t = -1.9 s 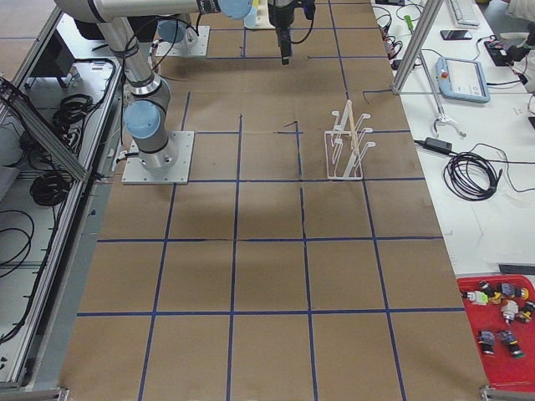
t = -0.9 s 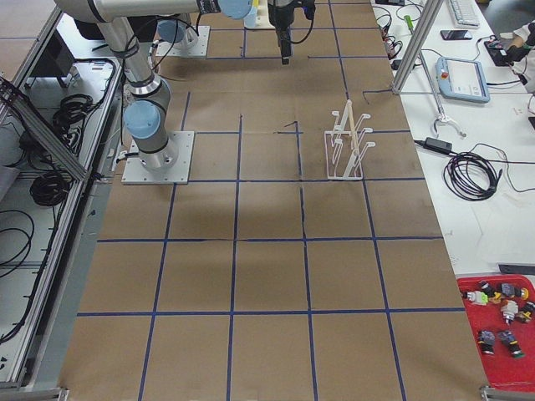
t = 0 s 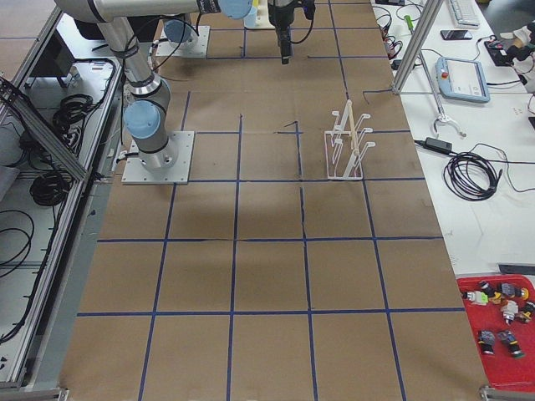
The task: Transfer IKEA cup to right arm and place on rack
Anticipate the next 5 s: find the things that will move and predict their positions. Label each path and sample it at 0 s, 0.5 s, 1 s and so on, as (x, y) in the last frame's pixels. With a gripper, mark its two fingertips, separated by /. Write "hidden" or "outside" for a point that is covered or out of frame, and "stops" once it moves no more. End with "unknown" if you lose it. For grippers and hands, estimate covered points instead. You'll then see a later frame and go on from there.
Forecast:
robot's left gripper: outside outside outside outside/(283, 9) (282, 8)/(281, 17) (277, 14)/(276, 23) (277, 16)/(277, 21) (277, 15)/(277, 16) (283, 3)/(283, 4) outside outside
robot's right gripper: (282, 47)/(286, 64) (282, 47)/(285, 64) (282, 47)/(286, 63) (287, 44)/(290, 61) (304, 36)/(303, 55) (312, 31)/(307, 53) (313, 31)/(304, 55) (311, 34)/(299, 57) (307, 37)/(293, 59) (306, 38)/(292, 59) (304, 23)/(293, 46)

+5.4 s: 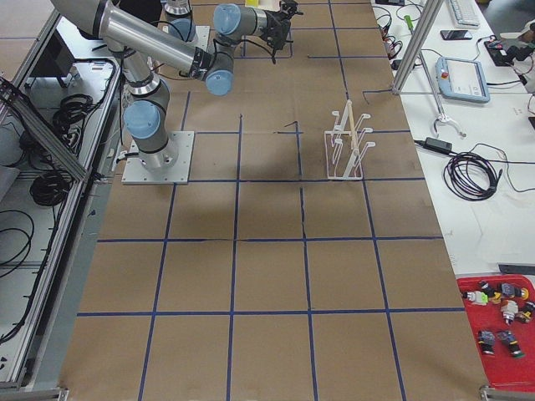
white cup: hidden (328, 1) (324, 5) (320, 9) (319, 12) (317, 15) (314, 20) stops
robot's left gripper: outside outside (316, 4)/(316, 5) (313, 7)/(313, 7) (312, 8)/(312, 8) (309, 12)/(308, 12) (306, 16)/(305, 16) stops
robot's right gripper: (303, 16)/(293, 40) (302, 13)/(292, 38) (302, 14)/(293, 38) (305, 15)/(295, 37) (308, 17)/(297, 38) (315, 13)/(303, 33) (318, 12)/(306, 32) stops

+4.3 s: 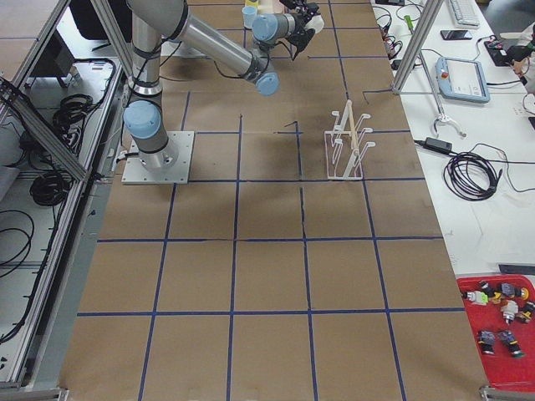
white cup: (314, 22) (315, 22) (315, 22) (315, 22) (315, 22) (315, 22) (318, 23) (321, 25) (336, 37) (352, 52) (364, 75)
robot's left gripper: (306, 16)/(305, 16) (306, 16)/(306, 16) (306, 16)/(306, 16) (306, 16)/(305, 16) (306, 16)/(305, 16) (308, 16)/(304, 15) (312, 12)/(297, 10) outside outside (325, 3)/(322, 4) (314, 8)/(315, 15)
robot's right gripper: (319, 15)/(307, 34) (320, 13)/(308, 32) (322, 11)/(310, 31) (322, 12)/(310, 30) (321, 14)/(311, 28) (321, 14)/(311, 28) (321, 13)/(311, 28) (325, 15)/(316, 29) (338, 24)/(334, 42) (354, 45)/(356, 63) (373, 75)/(377, 91)

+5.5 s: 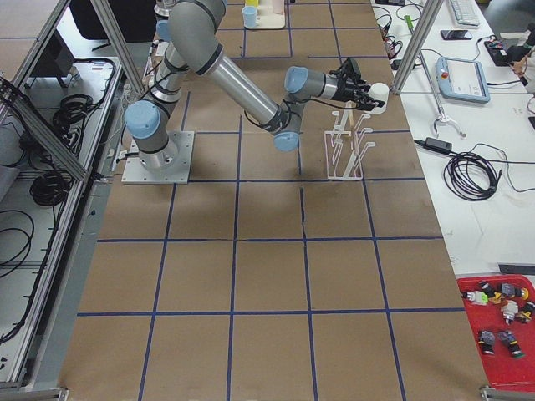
white cup: (377, 99) (376, 101) (374, 104) (373, 107) (369, 113) (366, 119) (364, 123) stops
robot's left gripper: outside/(294, 4) outside outside outside outside outside (256, 2)/(254, 11) (253, 11)/(251, 20) (250, 14)/(249, 23) (250, 14)/(249, 21) (253, 14)/(253, 14)
robot's right gripper: (379, 91)/(384, 104) (379, 92)/(384, 104) (376, 97)/(382, 109) (375, 99)/(381, 111) (372, 101)/(378, 113) (370, 102)/(376, 115) (369, 97)/(377, 114) (374, 79)/(382, 95) (369, 52)/(379, 68) (356, 29)/(361, 53) (345, 26)/(341, 53)

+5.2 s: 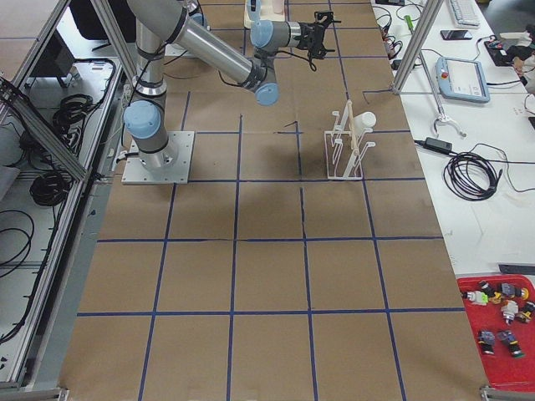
light blue cup: (252, 9) hidden hidden hidden hidden (325, 2) (323, 7) (323, 12) (323, 17) (323, 20) (323, 23)
robot's left gripper: (255, 11)/(255, 12) outside outside outside outside outside (315, 7)/(314, 7) (317, 13)/(317, 13) (316, 18)/(315, 18) stops
robot's right gripper: (341, 24)/(335, 50) (338, 22)/(330, 46) (338, 24)/(330, 47) (339, 23)/(330, 47) (338, 22)/(329, 45) (337, 22)/(327, 44) (338, 24)/(327, 46) (338, 26)/(327, 47) (337, 33)/(325, 52) (334, 27)/(322, 46) (332, 21)/(321, 41)

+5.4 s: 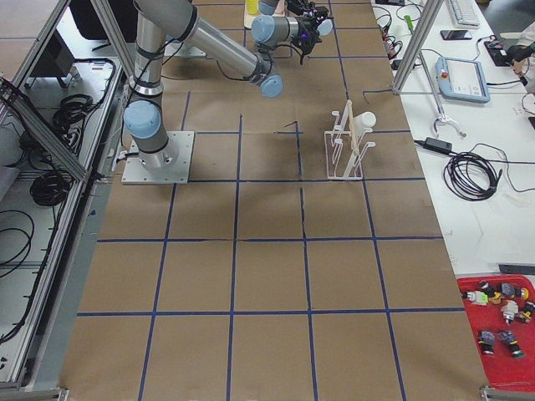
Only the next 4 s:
light blue cup: (323, 25) (324, 24) (324, 24) (324, 24) (324, 24) (324, 24) (327, 27) (340, 42) (357, 66)
robot's left gripper: (313, 21)/(313, 21) (313, 20)/(313, 20) (314, 21)/(314, 21) (314, 21)/(314, 21) (318, 20)/(315, 20) (322, 18)/(309, 17) (320, 3)/outside outside (335, 6)/(329, 3)
robot's right gripper: (333, 19)/(322, 40) (333, 17)/(323, 37) (334, 16)/(324, 35) (334, 18)/(326, 32) (333, 18)/(326, 33) (333, 18)/(326, 32) (336, 19)/(328, 33) (351, 33)/(346, 50) (364, 59)/(366, 76)

